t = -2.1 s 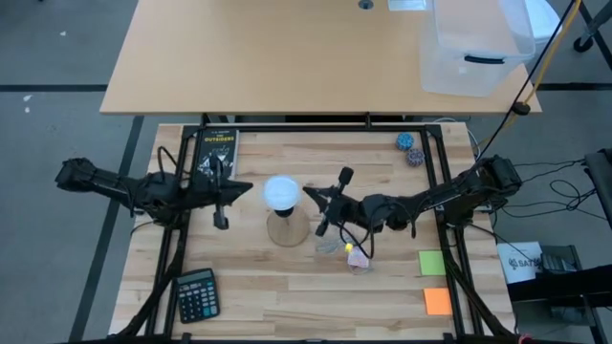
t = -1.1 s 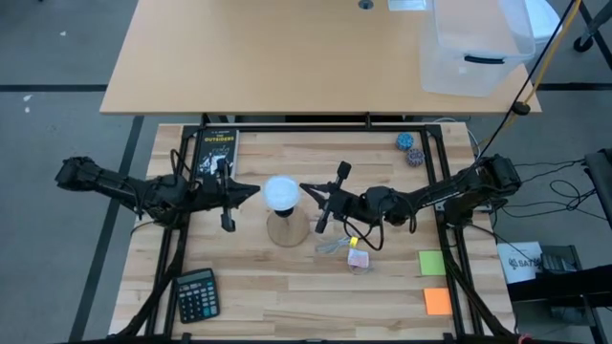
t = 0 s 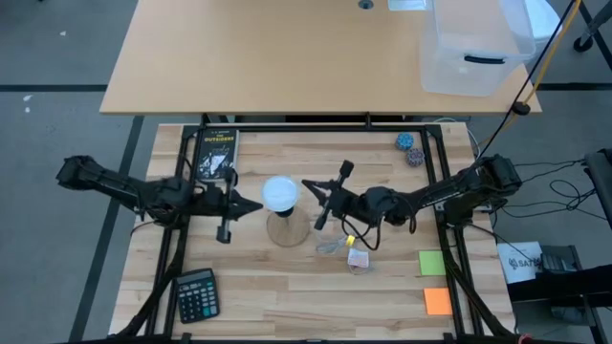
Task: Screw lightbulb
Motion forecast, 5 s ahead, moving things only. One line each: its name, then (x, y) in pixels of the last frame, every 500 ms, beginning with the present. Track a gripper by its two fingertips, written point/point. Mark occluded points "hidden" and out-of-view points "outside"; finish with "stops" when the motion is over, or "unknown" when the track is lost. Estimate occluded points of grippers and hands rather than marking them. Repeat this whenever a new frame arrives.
robot's left gripper: (262, 206)/(262, 206) (264, 204)/(264, 204) (265, 197)/(265, 197) (264, 186)/(264, 186) (253, 192)/(253, 192) (258, 191)/(258, 191) (263, 178)/(263, 178) (250, 184)/(250, 184) (263, 200)/(263, 200) (263, 195)/(263, 195) (264, 191)/(264, 191)
robot's right gripper: (303, 180)/(303, 180) (299, 185)/(299, 185) (299, 190)/(299, 190) (299, 205)/(299, 205) (300, 183)/(300, 183) (298, 181)/(298, 181) (298, 192)/(298, 192) (298, 201)/(298, 201) (298, 182)/(298, 182) (297, 187)/(297, 187) (296, 202)/(296, 202)

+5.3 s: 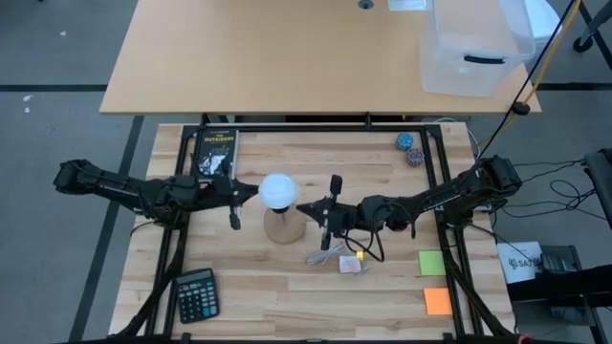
robot's left gripper: (264, 188)/(264, 188) (253, 204)/(253, 204) (257, 202)/(257, 202) (260, 196)/(260, 196) (259, 185)/(259, 185) (256, 180)/(256, 180) (257, 206)/(257, 206) (261, 195)/(261, 195) (261, 181)/(261, 181) (255, 184)/(255, 184) (261, 202)/(261, 202)
robot's right gripper: (297, 206)/(297, 206) (300, 181)/(300, 181) (295, 176)/(295, 176) (294, 184)/(294, 184) (293, 198)/(293, 198) (297, 197)/(297, 197) (296, 177)/(296, 177) (294, 183)/(294, 183) (293, 200)/(293, 200) (297, 188)/(297, 188) (294, 180)/(294, 180)

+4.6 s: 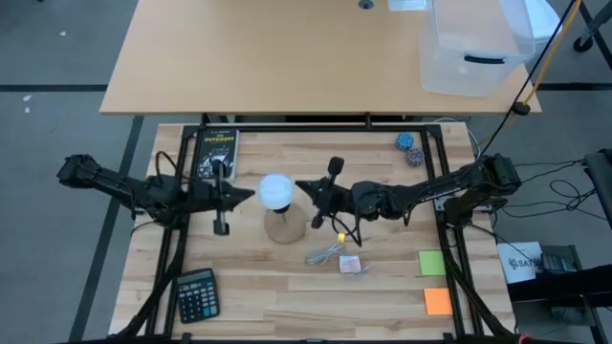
robot's left gripper: (254, 192)/(254, 192) (261, 200)/(261, 200) (261, 184)/(261, 184) (255, 171)/(255, 171) (253, 201)/(253, 201) (259, 193)/(259, 193) (259, 179)/(259, 179) (256, 181)/(256, 181) (259, 200)/(259, 200) (263, 196)/(263, 196) (264, 187)/(264, 187)
robot's right gripper: (296, 182)/(296, 182) (294, 181)/(294, 181) (294, 192)/(294, 192) (295, 203)/(295, 203) (296, 176)/(296, 176) (294, 183)/(294, 183) (293, 202)/(293, 202) (294, 191)/(294, 191) (293, 172)/(293, 172) (291, 176)/(291, 176) (290, 192)/(290, 192)

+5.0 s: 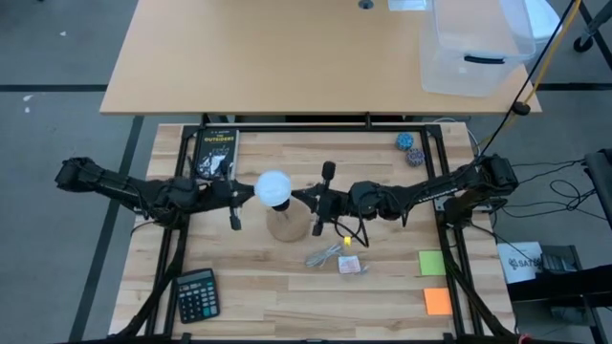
robot's left gripper: (264, 187)/(264, 187) (261, 180)/(261, 180) (255, 200)/(255, 200) (262, 196)/(262, 196) (263, 182)/(263, 182) (261, 175)/(261, 175) (259, 200)/(259, 200) (266, 196)/(266, 196) (266, 186)/(266, 186) (264, 178)/(264, 178) (257, 203)/(257, 203)
robot's right gripper: (290, 192)/(290, 192) (292, 204)/(292, 204) (298, 180)/(298, 180) (296, 176)/(296, 176) (296, 190)/(296, 190) (297, 205)/(297, 205) (302, 178)/(302, 178) (299, 181)/(299, 181) (299, 190)/(299, 190) (297, 207)/(297, 207) (300, 181)/(300, 181)

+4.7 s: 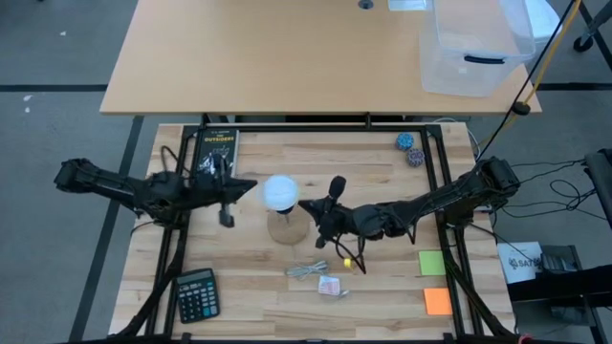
white light bulb: (280, 192) (280, 190) (279, 189) (277, 187) (276, 187) (276, 186) (276, 181) (276, 179) stops
lamp with round wooden base and cord: (288, 223) (288, 222) (288, 222) (286, 220) (285, 220) (285, 219) (285, 215) (285, 213) stops
robot's left gripper: (257, 181)/(257, 181) (261, 202)/(261, 202) (263, 192)/(263, 192) (263, 178)/(263, 178) (259, 180)/(259, 180) (259, 200)/(259, 200) (261, 185)/(261, 185) (259, 171)/(259, 171) (253, 186)/(253, 186) (260, 185)/(260, 185) (260, 175)/(260, 175)
robot's right gripper: (299, 200)/(299, 200) (300, 177)/(300, 177) (298, 181)/(298, 181) (295, 199)/(295, 199) (298, 188)/(298, 188) (294, 174)/(294, 174) (295, 180)/(295, 180) (292, 200)/(292, 200) (296, 175)/(296, 175) (294, 170)/(294, 170) (294, 177)/(294, 177)

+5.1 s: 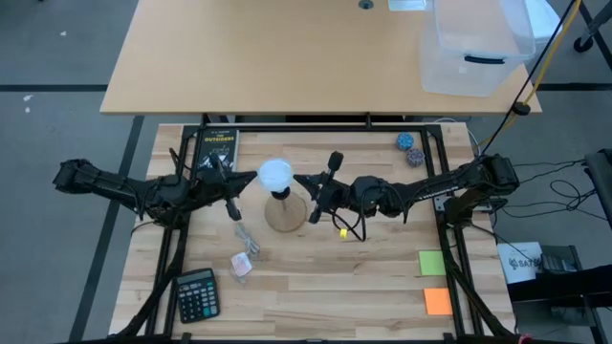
robot's left gripper: (260, 173)/(260, 173) (261, 175)/(261, 175) (267, 192)/(267, 192) (265, 193)/(265, 193) (263, 174)/(263, 174) (264, 185)/(264, 185) (270, 197)/(271, 202) (278, 197)/(279, 209) (264, 191)/(265, 195) (260, 191)/(261, 193) (259, 181)/(259, 183)
robot's right gripper: (293, 179)/(293, 179) (294, 191)/(294, 191) (296, 168)/(296, 168) (294, 172)/(294, 172) (293, 185)/(293, 185) (292, 199)/(292, 198) (282, 204)/(286, 190) (282, 198)/(286, 183) (287, 196)/(290, 183) (292, 182)/(293, 179) (296, 166)/(296, 166)

